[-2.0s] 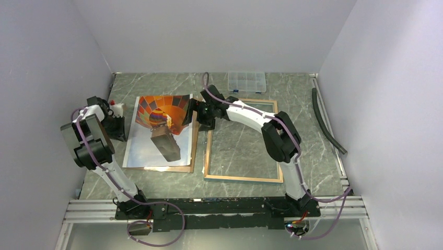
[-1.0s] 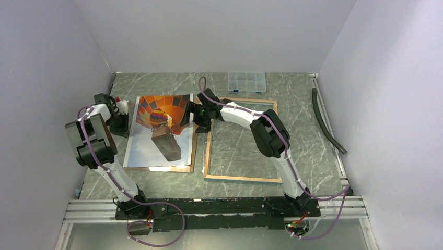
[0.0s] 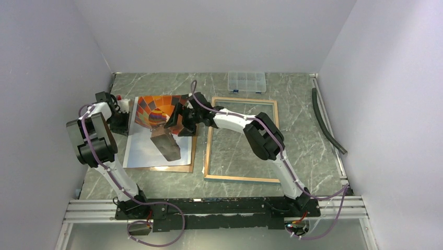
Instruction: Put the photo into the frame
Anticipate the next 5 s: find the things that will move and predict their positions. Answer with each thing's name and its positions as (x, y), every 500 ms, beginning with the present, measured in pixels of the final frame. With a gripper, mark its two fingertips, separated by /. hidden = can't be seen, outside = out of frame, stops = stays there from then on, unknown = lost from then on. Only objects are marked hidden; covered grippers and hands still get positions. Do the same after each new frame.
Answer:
robot's left gripper: (128, 135)/(129, 135) (125, 133)/(127, 133) (129, 132)/(129, 132) (127, 132)/(127, 132) (130, 126)/(133, 127) (134, 127)/(136, 128) (111, 133)/(120, 133) (105, 147)/(113, 148) (112, 147)/(118, 148) (114, 147)/(120, 148) (110, 129)/(116, 129)
robot's right gripper: (166, 126)/(179, 134) (186, 120)/(202, 126) (179, 128)/(195, 135) (178, 129)/(192, 138) (179, 133)/(194, 141) (179, 133)/(193, 142) (180, 134)/(194, 143) (180, 134)/(194, 143) (177, 137)/(191, 146) (177, 136)/(191, 146) (184, 115)/(199, 121)

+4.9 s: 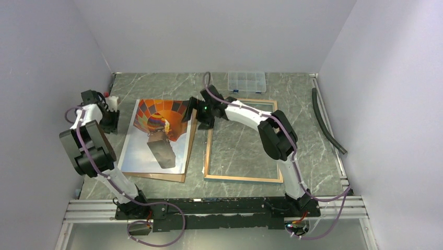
hot-air balloon photo: (157, 135) (157, 135) (157, 135) (157, 136) (157, 137) (158, 139) (162, 141) (163, 142) (163, 142) (163, 140) (168, 128)
brown backing board: (159, 140) (159, 140) (159, 140) (159, 140) (158, 142) (160, 144) (163, 147) (165, 148) (165, 148) (164, 145) (167, 134)
wooden picture frame: (244, 139) (244, 139) (244, 139) (244, 139) (244, 139) (244, 139) (244, 139) (244, 139) (244, 139) (249, 139) (256, 139)
clear plastic sheet: (159, 137) (159, 137) (159, 137) (158, 138) (157, 140) (159, 141) (162, 143) (164, 144) (164, 144) (164, 142) (168, 130)
robot's left gripper: (110, 133)/(117, 133) (119, 124)/(124, 124) (124, 122)/(128, 122) (126, 121)/(129, 121) (126, 121)/(129, 121) (127, 121)/(129, 121) (120, 123)/(134, 124) (108, 155)/(123, 161) (113, 169)/(125, 181) (100, 158)/(114, 169) (100, 124)/(116, 132)
robot's right gripper: (183, 121)/(198, 128) (191, 103)/(206, 109) (188, 98)/(201, 104) (186, 97)/(197, 105) (185, 99)/(195, 107) (184, 103)/(195, 111) (188, 105)/(201, 111) (192, 103)/(205, 108) (192, 107)/(206, 112) (194, 114)/(208, 118) (198, 120)/(213, 126)

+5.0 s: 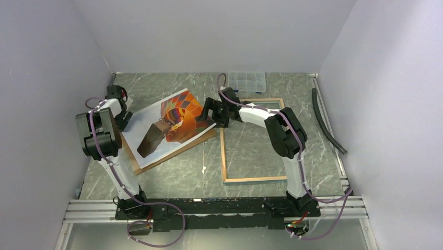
robot's left gripper: (100, 123)/(116, 131) (111, 137)/(128, 141) (117, 139)/(132, 144) (118, 139)/(132, 144) (118, 139)/(132, 144) (119, 139)/(131, 143) (119, 138)/(131, 143) (119, 138)/(131, 143) (116, 138)/(128, 142) (107, 136)/(120, 139) (107, 137)/(121, 140)
robot's right gripper: (198, 121)/(213, 126) (200, 122)/(215, 127) (203, 125)/(219, 126) (203, 127)/(220, 128) (201, 127)/(216, 131) (201, 124)/(216, 129) (200, 123)/(213, 129) (192, 119)/(200, 127) (190, 118)/(196, 124) (196, 117)/(201, 123) (198, 114)/(201, 118)

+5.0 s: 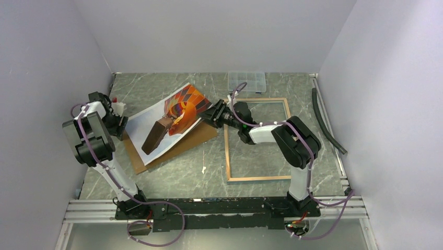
hot-air balloon photo: (169, 124) (168, 123) (168, 123) (169, 123) (176, 123) (186, 128) (190, 129) (190, 129) (190, 129) (191, 123) (188, 122)
clear plastic sheet: (170, 125) (170, 125) (170, 124) (172, 124) (182, 124) (196, 129) (204, 136) (204, 136) (203, 136) (200, 129) (203, 120)
robot's left gripper: (107, 137)/(121, 140) (108, 137)/(122, 140) (109, 136)/(122, 140) (109, 136)/(122, 140) (109, 137)/(122, 140) (109, 136)/(122, 140) (123, 120)/(137, 126) (136, 118)/(150, 125) (142, 121)/(155, 128) (140, 119)/(153, 127) (127, 118)/(141, 126)
robot's right gripper: (198, 114)/(201, 118) (203, 112)/(204, 114) (205, 115)/(205, 116) (208, 113)/(208, 113) (219, 110)/(219, 110) (237, 120)/(237, 120) (243, 134)/(244, 135) (235, 131)/(241, 139) (231, 136)/(232, 137) (231, 120)/(231, 120) (239, 111)/(239, 111)

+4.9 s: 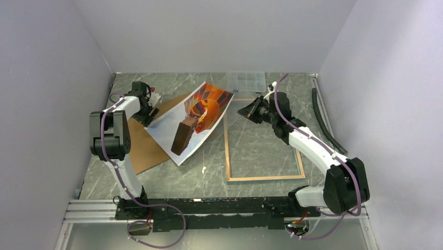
hot-air balloon photo: (190, 123) (175, 120) (158, 125) stops
clear plastic sheet: (204, 122) (196, 109) (195, 105) (212, 100) (234, 115) (243, 131) (243, 135) (242, 137) (241, 137) (241, 136) (239, 131)
robot's left gripper: (131, 118)/(144, 126) (113, 111)/(129, 117) (138, 119)/(151, 127) (138, 120)/(153, 127) (162, 104)/(176, 113) (178, 103)/(190, 113) (188, 108)/(198, 119) (187, 102)/(198, 113) (188, 99)/(199, 110) (186, 101)/(198, 112) (185, 106)/(197, 116)
robot's right gripper: (239, 111)/(239, 111) (230, 91)/(230, 91) (225, 93)/(225, 93) (250, 76)/(250, 76) (275, 103)/(275, 103) (279, 133)/(280, 134) (276, 136)/(286, 150) (254, 152)/(264, 166) (248, 147)/(256, 160) (247, 144)/(252, 154) (251, 143)/(251, 144)

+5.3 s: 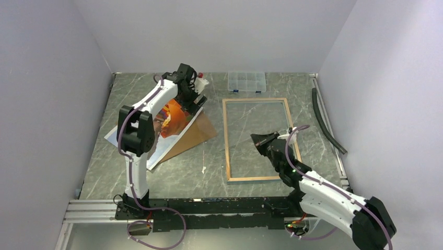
hot-air balloon photo: (156, 126) (156, 126) (156, 126) (156, 126) (155, 126) (150, 125) (142, 124) (139, 124) (138, 122) (138, 117) (138, 117)
brown backing board: (167, 132) (167, 132) (167, 132) (167, 132) (167, 131) (163, 130) (155, 128) (153, 128) (149, 125) (146, 119) (146, 119)
wooden picture frame: (262, 139) (262, 139) (262, 139) (262, 139) (259, 139) (249, 141) (237, 138) stops
clear plastic sheet: (237, 127) (242, 122) (258, 116) (271, 119) (274, 119) (269, 117) (262, 116) stops
robot's left gripper: (183, 105)/(195, 115) (182, 100)/(194, 111) (192, 106)/(206, 115) (216, 124)/(228, 132) (220, 127)/(228, 134) (213, 126)/(218, 133) (196, 114)/(207, 126) (179, 120)/(186, 135) (186, 117)/(191, 133) (185, 96)/(194, 110) (189, 111)/(201, 118)
robot's right gripper: (253, 134)/(253, 134) (257, 129)/(257, 129) (274, 116)/(274, 116) (292, 114)/(292, 114) (291, 113)/(291, 113) (283, 110)/(283, 110) (275, 110)/(275, 110) stops

